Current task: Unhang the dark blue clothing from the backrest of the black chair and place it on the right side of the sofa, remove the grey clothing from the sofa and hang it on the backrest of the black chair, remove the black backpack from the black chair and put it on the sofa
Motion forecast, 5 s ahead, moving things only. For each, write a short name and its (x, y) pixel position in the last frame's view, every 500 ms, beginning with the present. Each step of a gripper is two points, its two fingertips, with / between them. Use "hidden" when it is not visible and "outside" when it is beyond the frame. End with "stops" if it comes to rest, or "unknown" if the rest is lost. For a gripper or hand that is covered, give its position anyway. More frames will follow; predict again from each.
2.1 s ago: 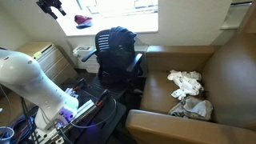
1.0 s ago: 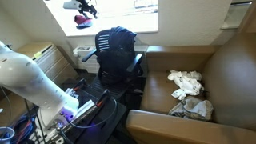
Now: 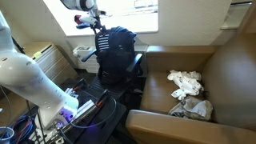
dark blue clothing: (122, 39) (122, 39) (122, 39) (122, 39) (122, 39) (126, 41) (132, 47) (137, 55) (154, 73) (159, 87) (150, 92)
gripper: (104, 36)/(96, 34) (107, 39)/(101, 36) (116, 42)/(111, 38) (115, 40)/(113, 37) (115, 40)/(114, 39) (123, 37)/(123, 37) (127, 37)/(127, 37) (125, 37)/(125, 37) (152, 52)/(152, 51) (152, 59)/(152, 58) (144, 74)/(145, 74)

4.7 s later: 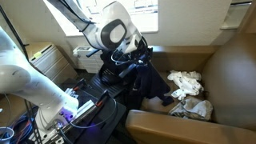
dark blue clothing: (151, 85) (149, 98) (158, 106) stops
gripper: (150, 65)/(150, 64) (146, 82)/(146, 81) (156, 91)/(161, 90) (158, 88)/(168, 84) (160, 104)/(175, 102) (164, 107)/(180, 107) (185, 118)/(201, 113) (192, 115)/(208, 111) (195, 100)/(208, 93) (193, 100)/(205, 92) (183, 99)/(194, 93)

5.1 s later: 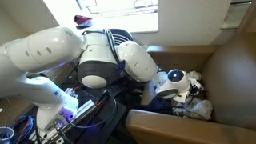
grey clothing: (192, 109) (192, 109) (192, 109) (192, 109) (192, 109) (192, 109) (192, 109) (194, 109) (206, 102) (208, 95) (219, 69)
gripper: (183, 99)/(194, 93) (173, 105)/(182, 99) (185, 110)/(195, 102) (183, 109)/(194, 102) (178, 110)/(189, 105) (187, 109)/(194, 105) (185, 107)/(186, 107) (192, 103)/(192, 103) (229, 76)/(229, 75) (236, 62)/(236, 62) outside

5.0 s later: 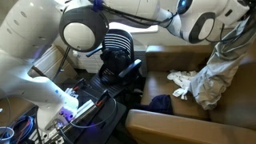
grey clothing: (219, 69) (215, 38) (197, 25) (163, 12) (131, 11) (146, 13) (134, 15) (127, 18) (126, 22) (119, 27) (116, 29)

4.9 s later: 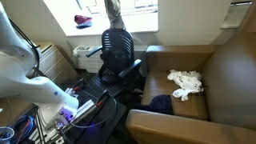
grey clothing: (117, 28) (114, 34) (112, 34) (112, 35) (112, 39) stops
gripper: outside (98, 9)/(98, 9) (90, 14)/(90, 14) (91, 14)/(91, 14) (84, 17)/(84, 14) (84, 19)/(85, 14) (85, 30)/(88, 27) (86, 31)/(89, 29) (88, 47)/(90, 48) (96, 49)/(98, 51) (106, 57)/(111, 57)

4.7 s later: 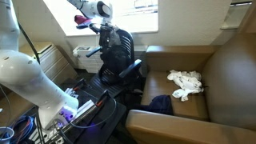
gripper: (102, 52)/(105, 53) (104, 57)/(110, 58) (112, 59)/(120, 58) (116, 61)/(125, 59) (120, 57)/(127, 53) (117, 57)/(125, 53) (116, 60)/(123, 57) (116, 62)/(123, 60) (117, 63)/(123, 61) (120, 62)/(122, 62) (122, 62)/(124, 61)

